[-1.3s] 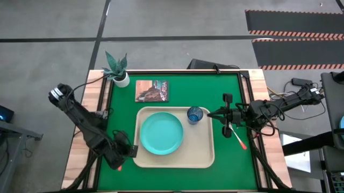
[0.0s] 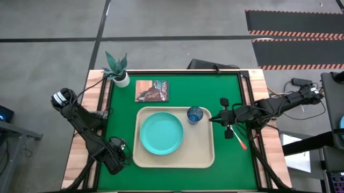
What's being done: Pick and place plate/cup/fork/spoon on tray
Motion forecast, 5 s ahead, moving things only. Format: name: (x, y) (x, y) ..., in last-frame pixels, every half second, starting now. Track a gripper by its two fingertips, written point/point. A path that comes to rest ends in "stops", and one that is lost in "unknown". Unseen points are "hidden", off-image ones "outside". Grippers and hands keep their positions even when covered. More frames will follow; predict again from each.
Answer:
spoon with orange handle: hidden hidden hidden hidden hidden hidden (133, 132) (157, 125) (169, 121) (172, 120) (173, 120)
robot's left gripper: (121, 163)/(121, 163) (119, 160)/(121, 160) (119, 157)/(124, 158) (119, 156)/(124, 156) (121, 156)/(123, 156) (121, 155)/(121, 155) (128, 139)/(128, 139) (160, 126)/(160, 126) (174, 119)/(174, 119) (175, 117)/(175, 117) (176, 116)/(176, 116)
robot's right gripper: (209, 121)/(209, 121) (209, 121)/(209, 121) (209, 121)/(209, 121) (209, 121)/(209, 121) (209, 121)/(209, 121) (209, 121)/(209, 121) (208, 121)/(208, 121) (204, 121)/(204, 121) (192, 123)/(192, 120) (180, 118)/(182, 112) (177, 117)/(179, 110)

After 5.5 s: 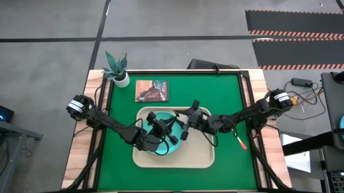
spoon with orange handle: (174, 120) (176, 120) (186, 127) (187, 135) (179, 135) (176, 134) (177, 133) (178, 131) (180, 130) (178, 128) (178, 126)
robot's left gripper: (177, 117)/(177, 117) (178, 118)/(178, 118) (182, 128)/(184, 133) (184, 135)/(185, 142) (184, 136)/(184, 142) (184, 137)/(184, 138) (184, 136)/(184, 136) (184, 136)/(184, 136) (183, 135)/(183, 135) (183, 131)/(183, 131) (183, 129)/(183, 129)
robot's right gripper: (171, 116)/(173, 111) (173, 114)/(173, 114) (179, 121)/(179, 121) (184, 137)/(184, 137) (173, 135)/(173, 135) (171, 137)/(170, 134) (177, 123)/(177, 114) (191, 118)/(193, 110) (182, 128)/(183, 121) (179, 127)/(180, 120) (174, 128)/(175, 121)

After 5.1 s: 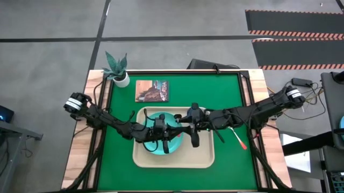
spoon with orange handle: (178, 126) (178, 128) (177, 124) (180, 122) (185, 119) (188, 119) (197, 127) (201, 140) (205, 141) stops
robot's left gripper: (183, 129)/(183, 129) (183, 130)/(183, 130) (183, 128)/(183, 131) (183, 128)/(184, 133) (183, 127)/(184, 133) (183, 128)/(184, 133) (178, 126)/(179, 132) (171, 124)/(172, 131) (168, 120)/(169, 128) stops
robot's right gripper: (175, 127)/(176, 122) (177, 124)/(177, 124) (176, 120)/(176, 120) (179, 120)/(179, 120) (185, 116)/(185, 116) (188, 115)/(188, 115) (197, 127)/(197, 127) (201, 139)/(201, 139) (204, 139)/(204, 139) stops

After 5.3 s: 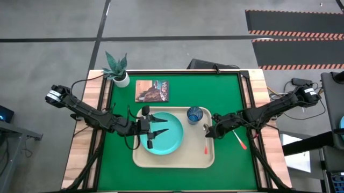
robot's right gripper: (206, 137)/(206, 137) (206, 137)/(206, 137) (207, 136)/(207, 136) (207, 134)/(207, 134) (207, 136)/(208, 135) (205, 130)/(205, 130) (204, 132)/(204, 132) (203, 134)/(203, 134) (203, 134)/(203, 134) (223, 135)/(223, 135) (232, 130)/(232, 129)

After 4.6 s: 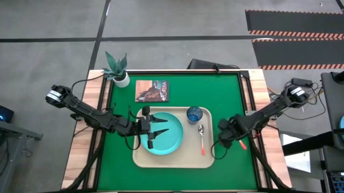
fork with orange handle: (236, 135) (236, 135) (236, 135) (237, 134) (231, 133) (216, 133) (201, 133) (191, 138) (188, 136) (188, 137) (190, 145)
robot's left gripper: (168, 121)/(169, 128) (168, 121)/(169, 128) (168, 121)/(169, 128) (168, 121)/(169, 128) (168, 121)/(169, 128) (168, 121)/(169, 128) (168, 121)/(169, 128) (168, 121)/(169, 128) (174, 133)/(174, 140) (168, 119)/(169, 127) (159, 122)/(160, 129)
robot's right gripper: (228, 133)/(228, 133) (232, 131)/(233, 129) (231, 133)/(235, 130) (231, 133)/(231, 132) (229, 124)/(229, 124) (218, 117)/(218, 117) (198, 131)/(198, 131) (189, 138)/(189, 138) (183, 136)/(183, 136) (189, 129)/(189, 129) (189, 141)/(189, 141)

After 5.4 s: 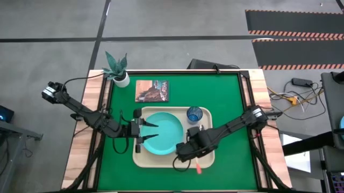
fork with orange handle: (193, 155) (194, 156) (192, 154) (191, 152) (191, 148) (192, 146) (193, 146) (193, 144) stops
robot's left gripper: (158, 127)/(158, 134) (156, 129)/(156, 136) (147, 139)/(146, 147) (138, 134)/(137, 142) (136, 132)/(134, 140) stops
robot's right gripper: (194, 148)/(194, 147) (193, 148)/(193, 148) (193, 147)/(193, 147) (189, 145)/(190, 145) (190, 143)/(190, 142) (190, 140)/(191, 140) (193, 140)/(194, 140) (193, 139)/(194, 139) (194, 137)/(194, 137) stops

